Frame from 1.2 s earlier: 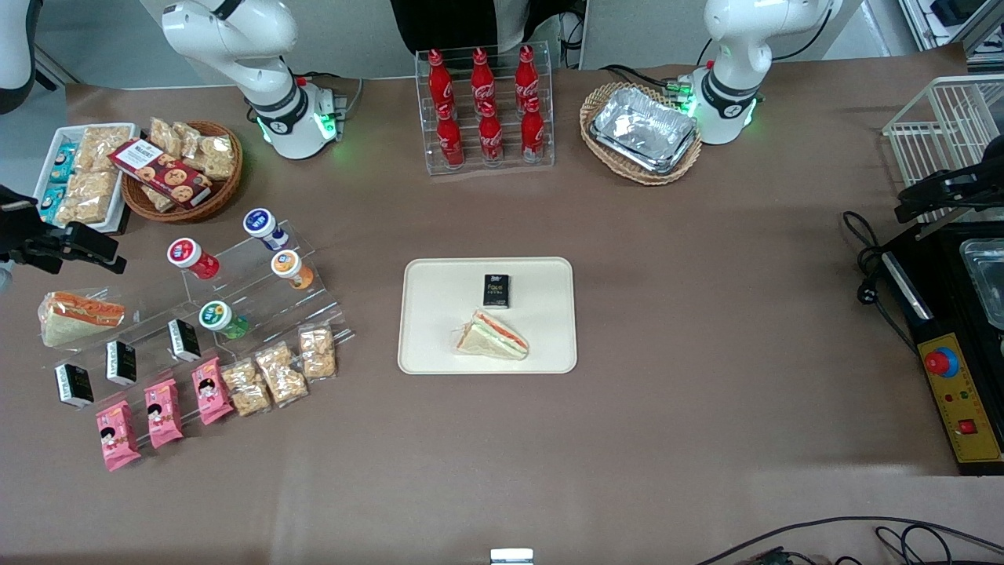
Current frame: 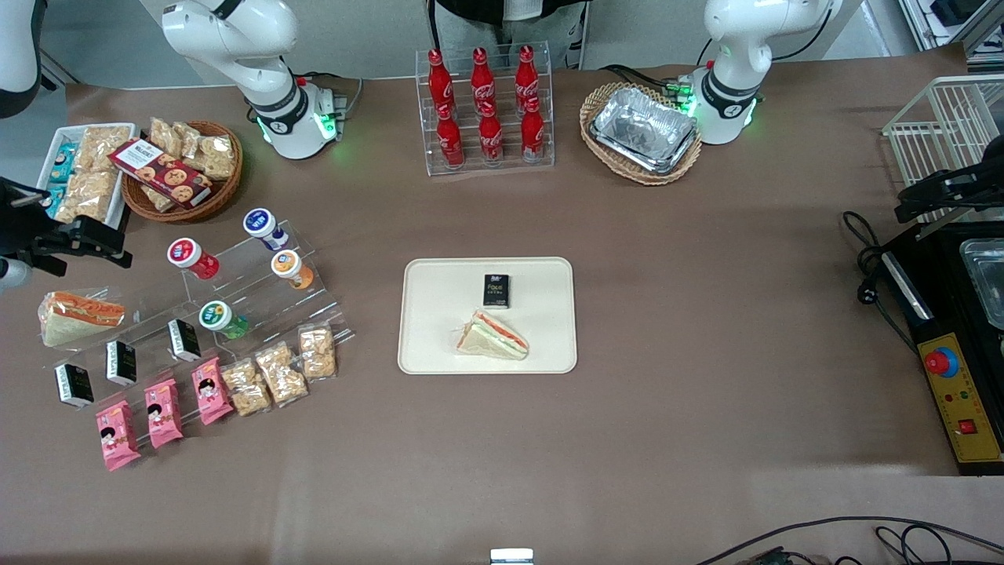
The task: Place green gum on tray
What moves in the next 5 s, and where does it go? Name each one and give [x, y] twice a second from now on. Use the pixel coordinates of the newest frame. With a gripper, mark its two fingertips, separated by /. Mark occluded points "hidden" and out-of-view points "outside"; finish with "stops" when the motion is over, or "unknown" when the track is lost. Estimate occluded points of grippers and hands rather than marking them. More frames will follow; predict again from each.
green gum bottle with white lid: [223, 320] [223, 320] [223, 320] [223, 320] [223, 320] [223, 320] [223, 320] [231, 313] [263, 284] [295, 255] [351, 256]
gripper: [70, 270]/[129, 262] [87, 241]/[144, 232] [153, 289]/[201, 282] [180, 310]/[225, 304] [189, 318]/[232, 312] [194, 323]/[237, 318] [203, 325]/[235, 321] [202, 327]/[229, 324] [147, 293]/[180, 286] [220, 238]/[256, 233] [330, 251]/[361, 249]

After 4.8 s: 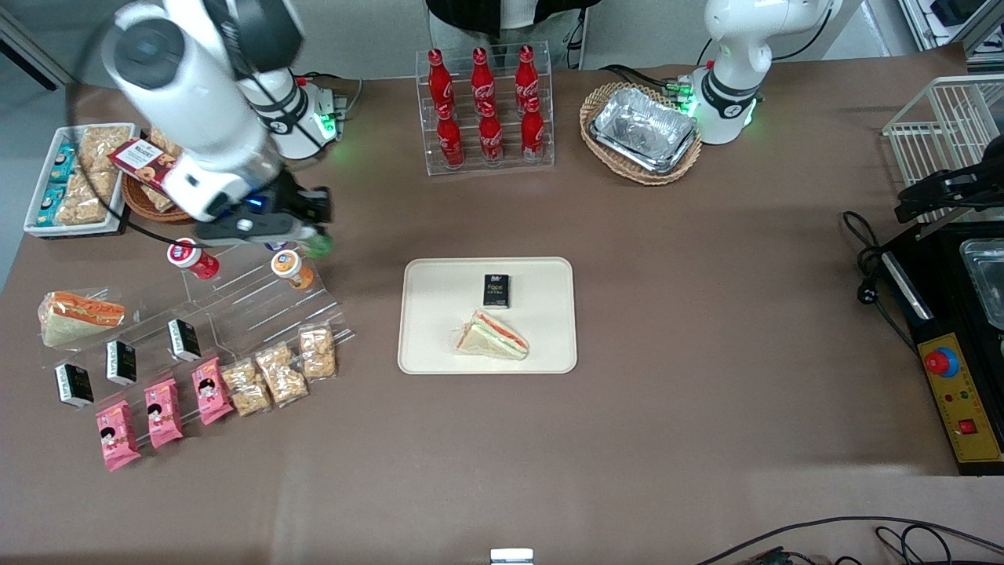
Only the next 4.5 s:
green gum bottle with white lid: [312, 240] [385, 270] [416, 285] [430, 287] stops
gripper: [287, 233]/[321, 230] [372, 264]/[401, 263] [398, 282]/[424, 281] [410, 287]/[435, 286] [414, 288]/[440, 288] [402, 295]/[442, 294] [323, 286]/[372, 290] [154, 289]/[215, 292] [34, 277]/[95, 275] [47, 257]/[108, 253]

